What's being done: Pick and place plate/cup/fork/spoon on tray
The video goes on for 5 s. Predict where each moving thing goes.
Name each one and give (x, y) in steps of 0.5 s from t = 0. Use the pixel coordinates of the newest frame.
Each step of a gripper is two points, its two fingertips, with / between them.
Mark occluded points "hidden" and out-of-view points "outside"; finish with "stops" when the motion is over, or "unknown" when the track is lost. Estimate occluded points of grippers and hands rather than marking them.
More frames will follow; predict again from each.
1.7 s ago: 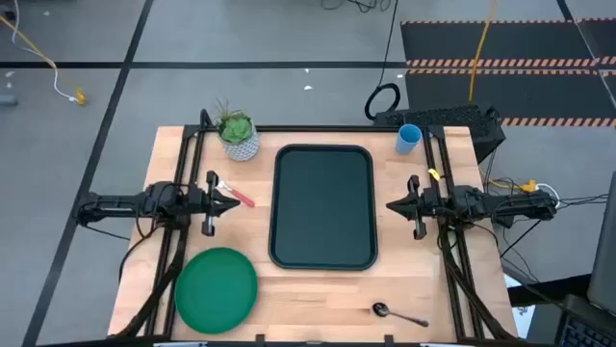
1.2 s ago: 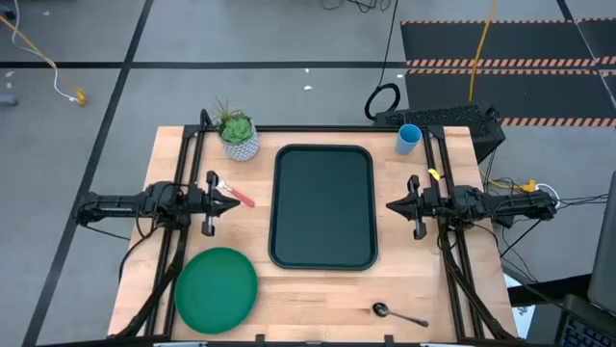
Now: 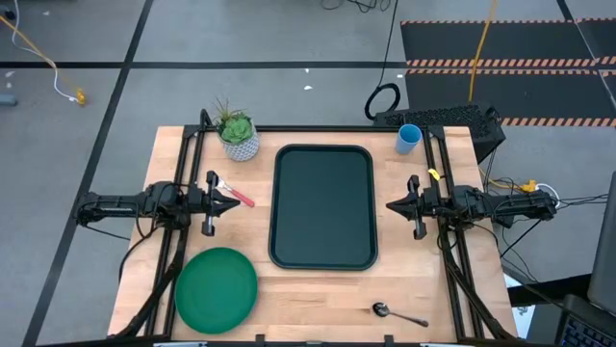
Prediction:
robot's left gripper: (240, 203)/(240, 204) (239, 202)/(239, 203) (201, 169)/(200, 170) (167, 150)/(165, 151) (159, 125)/(158, 126) (231, 128)/(231, 130) (241, 129)/(240, 130) (241, 128)/(240, 130) (241, 128)/(240, 130) (241, 125)/(241, 126) (244, 123)/(244, 125)
robot's right gripper: (386, 207)/(386, 207) (386, 207)/(386, 207) (419, 180)/(419, 180) (438, 155)/(438, 155) (378, 133)/(378, 133) (380, 102)/(380, 102) (388, 102)/(388, 102) (327, 129)/(327, 129) (315, 129)/(315, 129) (317, 123)/(316, 122) (373, 133)/(378, 129)

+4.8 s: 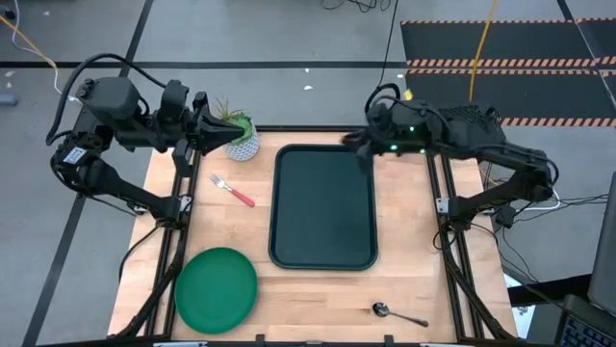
dark green tray: (322, 206) (322, 206) (322, 206) (322, 206) (322, 206) (322, 206) (323, 206) (329, 205) (345, 202) (347, 209) (348, 225)
robot's left gripper: (244, 129)/(244, 130) (244, 130)/(244, 131) (223, 146)/(224, 147) (239, 151)/(240, 152) (241, 153)/(242, 155) (242, 155)/(243, 156) (246, 161)/(246, 163) (249, 169)/(250, 170) stops
robot's right gripper: (340, 139)/(342, 137) (391, 135)/(401, 129) (385, 139)/(395, 133) (371, 153)/(376, 143) (381, 200)/(373, 191) (372, 212)/(363, 204) (381, 214)/(371, 208) (378, 217)/(374, 214) (377, 234)/(375, 232) (371, 247)/(371, 246) (365, 272)/(365, 270)

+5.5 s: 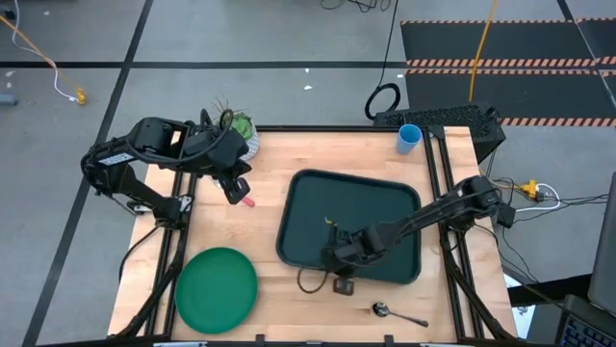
dark green tray: (349, 227) (347, 230) (347, 230) (347, 230) (347, 230) (346, 231) (339, 234) (328, 240) (325, 242) (324, 242) (324, 236)
robot's left gripper: (249, 167)/(250, 169) (249, 167)/(250, 169) (257, 172)/(258, 173) (288, 199)/(295, 205) (289, 199)/(299, 202) (286, 205)/(296, 207) (287, 207)/(297, 209) (287, 211)/(297, 213) (288, 212)/(297, 215) (288, 213)/(297, 216) (287, 217)/(296, 220)
robot's right gripper: (334, 272)/(334, 270) (335, 268)/(335, 268) (381, 248)/(386, 246) (403, 250)/(420, 249) (407, 248)/(422, 246) (402, 248)/(414, 244) (401, 244)/(407, 240) (387, 238)/(393, 236) (384, 231)/(390, 230) (386, 228)/(387, 228) (388, 226)/(389, 226)

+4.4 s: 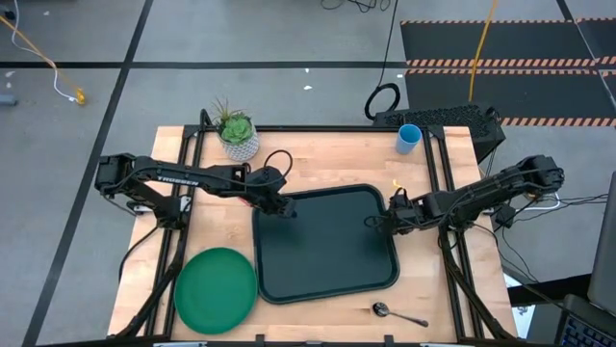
dark green tray: (324, 243) (324, 237) (323, 231) (322, 225) stops
robot's left gripper: (288, 213)/(297, 216) (287, 216)/(296, 220) (289, 221)/(297, 225) (288, 222)/(297, 226) (288, 224)/(297, 228) (289, 224)/(297, 228) (312, 189)/(313, 193) (271, 141)/(278, 154) (230, 161)/(240, 174) (223, 178)/(226, 194) (219, 191)/(229, 200)
robot's right gripper: (385, 229)/(387, 228) (388, 226)/(389, 226) (387, 221)/(388, 222) (386, 219)/(388, 220) (379, 217)/(383, 217) (386, 212)/(394, 212) (380, 180)/(385, 176) (382, 127)/(388, 120) (376, 149)/(382, 143) (377, 161)/(383, 155) (383, 165)/(389, 161)

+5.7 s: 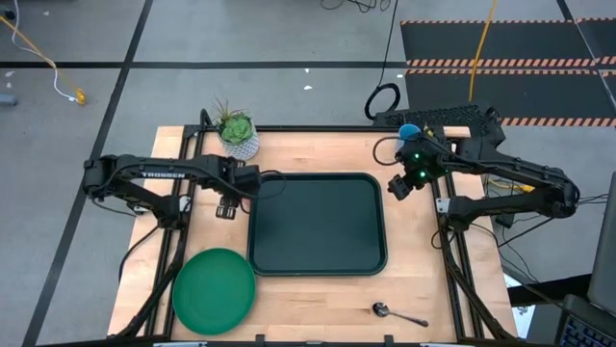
fork with pink handle: (233, 191) (233, 191) (233, 191) (233, 191) (233, 191) (231, 191) (228, 191) (226, 192) (243, 205) (264, 227) (270, 229)
robot's left gripper: (239, 188)/(237, 199) (227, 195)/(225, 202) (232, 189)/(227, 202) (234, 184)/(229, 198) (233, 187)/(228, 200) (230, 194)/(227, 201) (225, 197)/(224, 199) (213, 194)/(212, 196) (236, 198)/(234, 200) (267, 227)/(265, 228) (268, 223)/(266, 224)
robot's right gripper: (387, 188)/(393, 184) (384, 192)/(389, 188) (380, 196)/(386, 193) (374, 193)/(380, 190) (368, 204)/(373, 201) (360, 205)/(366, 202) (357, 200)/(362, 198) stops

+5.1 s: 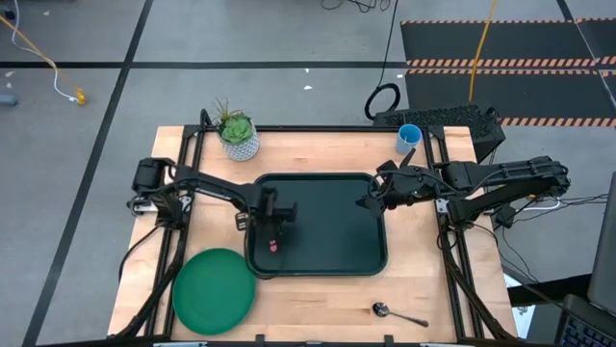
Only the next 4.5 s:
robot's left gripper: (270, 221)/(268, 221) (273, 217)/(269, 218) (273, 209)/(269, 213) (269, 202)/(271, 208) (275, 217)/(281, 218) (268, 220)/(275, 220) (269, 216)/(275, 216) (266, 219)/(272, 218) (272, 220)/(278, 219) (275, 220)/(281, 218)
robot's right gripper: (356, 202)/(361, 199) (356, 204)/(361, 201) (356, 204)/(361, 201) (358, 205)/(363, 200) (367, 208)/(370, 202) (377, 207)/(379, 201) (379, 208)/(382, 202) (382, 212)/(385, 206) stops

